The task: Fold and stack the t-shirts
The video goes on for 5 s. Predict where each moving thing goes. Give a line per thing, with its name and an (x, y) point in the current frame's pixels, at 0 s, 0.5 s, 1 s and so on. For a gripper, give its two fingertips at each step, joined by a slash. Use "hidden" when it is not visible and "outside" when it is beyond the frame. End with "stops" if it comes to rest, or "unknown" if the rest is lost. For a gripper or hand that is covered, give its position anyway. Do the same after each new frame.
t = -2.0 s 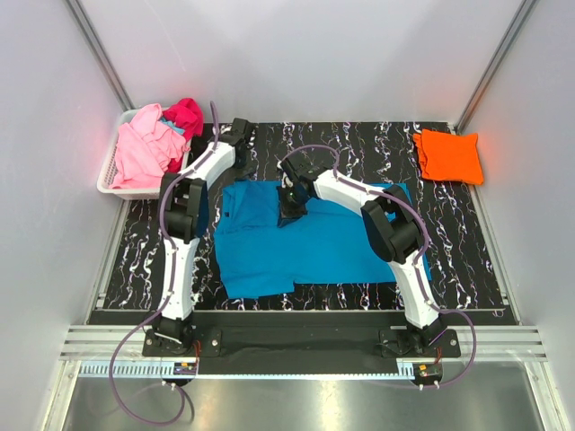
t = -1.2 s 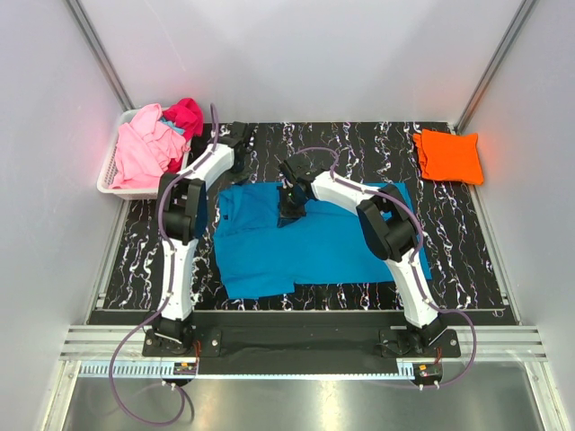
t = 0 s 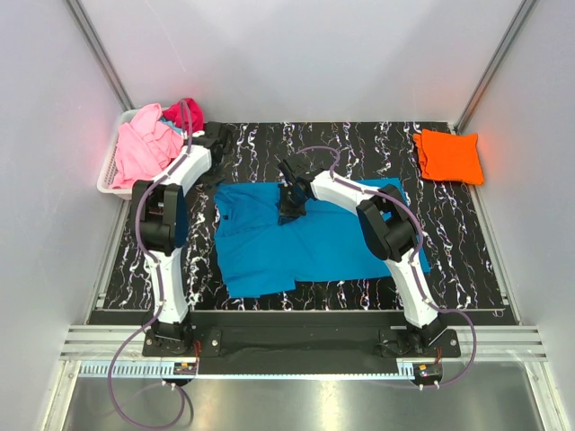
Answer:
blue t-shirt: (314, 234) (314, 234) (314, 234) (314, 234) (314, 235) (314, 235) (314, 235) (317, 234) (319, 228) (318, 210) (317, 198)
robot's left gripper: (209, 187)/(215, 184) (223, 180)/(230, 176) (234, 186)/(240, 183) (216, 189)/(221, 186) (215, 196)/(220, 194) (214, 198)/(219, 195) (230, 188)/(236, 185) (238, 207)/(244, 205) (235, 217)/(241, 214) (238, 190)/(244, 187) (235, 177)/(242, 174)
robot's right gripper: (281, 223)/(281, 223) (281, 223)/(281, 223) (281, 224)/(281, 224) (281, 224)/(281, 224) (283, 227)/(283, 227) (299, 236)/(299, 236) (353, 202)/(355, 202) (370, 200)/(372, 201) (380, 194)/(382, 195) (376, 179)/(377, 180) (374, 164)/(377, 166)

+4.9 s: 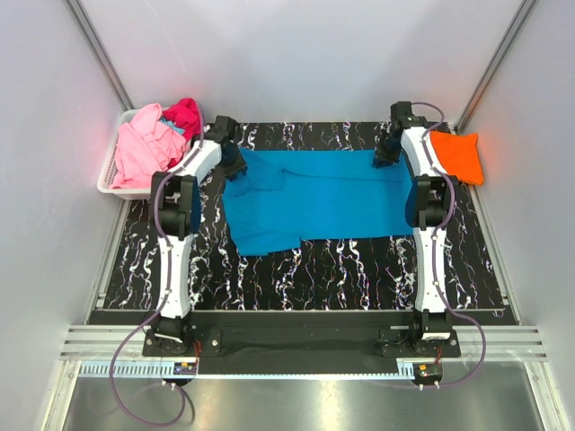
robot's left gripper: (237, 177)/(244, 173) (222, 162)/(228, 159) (229, 248)/(237, 242) (245, 243)/(245, 243) (253, 208)/(257, 205) (253, 215)/(267, 207) (219, 241)/(234, 231) (235, 253)/(245, 244) (253, 240)/(257, 236) (260, 228)/(260, 228) (272, 209)/(275, 206)
robot's right gripper: (374, 166)/(376, 167) (381, 150)/(393, 155) (367, 205)/(381, 211) (355, 213)/(369, 218) (353, 214)/(366, 219) (351, 219)/(364, 224) (348, 221)/(361, 226) (348, 225)/(361, 229) stops

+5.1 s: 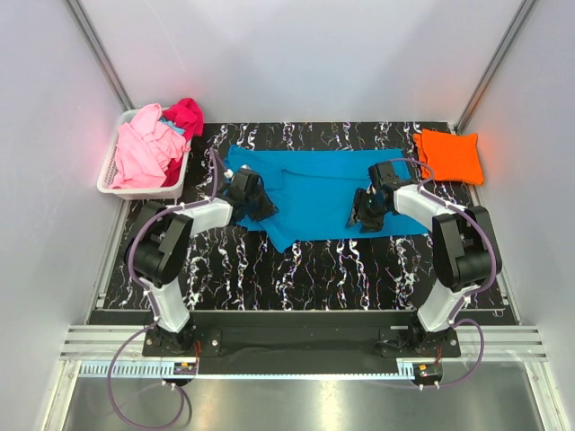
robot's left gripper: (274, 212)/(277, 209) (268, 204)/(274, 202) (248, 222)/(255, 218) (246, 232)/(251, 229) (249, 225)/(253, 223) (250, 224)/(250, 224) (243, 221)/(243, 221) (232, 229)/(240, 225) (238, 231)/(244, 227) (238, 225)/(245, 221) (234, 225)/(241, 221)

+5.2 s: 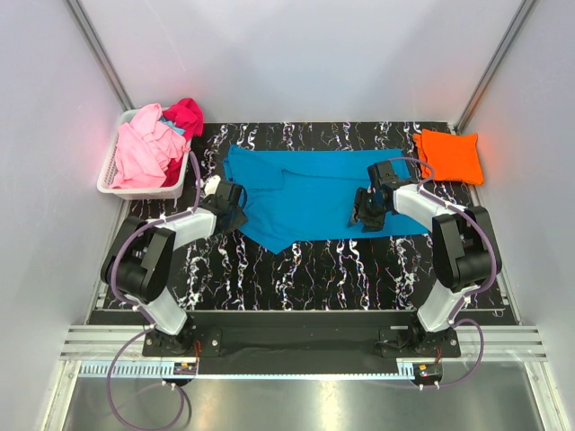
blue t-shirt: (320, 196) (319, 196) (318, 197) (318, 197) (318, 197) (317, 197) (313, 200) (308, 204) (306, 206) stops
robot's left gripper: (235, 224)/(241, 220) (238, 223)/(244, 220) (230, 232)/(237, 228) (232, 231)/(240, 226) (235, 230)/(240, 227) (236, 232)/(236, 232) (229, 249)/(229, 249) (226, 264)/(226, 264) (227, 266)/(227, 266) (223, 266)/(223, 266) (218, 260)/(218, 260)
robot's right gripper: (349, 226)/(362, 230) (349, 226)/(362, 230) (349, 226)/(362, 230) (349, 226)/(362, 230) (349, 226)/(361, 230) (353, 224)/(365, 228) (394, 221)/(406, 228) (409, 234)/(420, 243) (413, 238)/(413, 238) (414, 245)/(414, 245) (417, 244)/(417, 244)

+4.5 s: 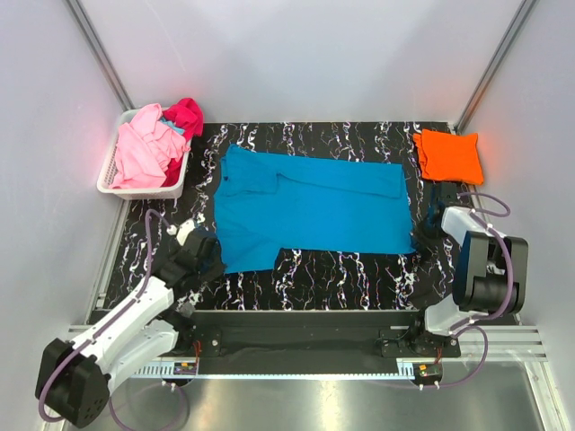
blue t-shirt: (305, 208) (306, 210) (312, 204) (311, 196) (309, 190) stops
robot's left gripper: (223, 266)/(223, 266) (218, 258)/(218, 258) (227, 212)/(227, 212) (217, 196)/(217, 196) (209, 180)/(209, 180) (219, 176)/(219, 176) (224, 171)/(224, 171) (224, 158)/(230, 156) (212, 178)/(233, 167) (229, 207)/(247, 198) (225, 219)/(243, 209)
robot's right gripper: (414, 246)/(414, 246) (417, 243)/(417, 243) (417, 227)/(417, 227) (416, 216)/(416, 216) (414, 197)/(414, 197) (404, 178)/(408, 182) (398, 161)/(409, 171) (345, 190)/(356, 196) (321, 203)/(331, 207) (315, 212)/(325, 215) (317, 208)/(326, 211)

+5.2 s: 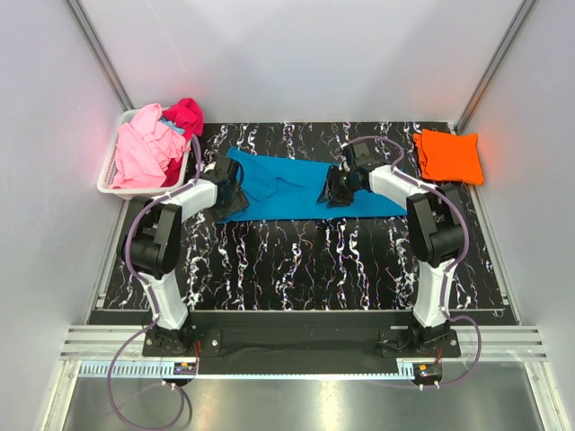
blue t-shirt: (307, 189) (307, 195) (312, 214) (314, 222) (314, 222) (314, 222) (314, 222) (316, 222) stops
robot's left gripper: (224, 219)/(242, 209) (222, 223)/(240, 213) (215, 255)/(233, 244) (212, 262)/(232, 249) (220, 242)/(237, 226) (222, 238)/(236, 223) (221, 238)/(236, 223) (220, 238)/(235, 223) (220, 241)/(235, 226) stops
robot's right gripper: (319, 203)/(327, 206) (325, 215)/(333, 218) (338, 240)/(346, 243) (322, 236)/(331, 238) (281, 239)/(289, 240) (262, 234)/(270, 234) (267, 236)/(275, 236) (270, 240)/(277, 240) (274, 237)/(274, 237) (270, 221)/(270, 221) (279, 213)/(279, 213)

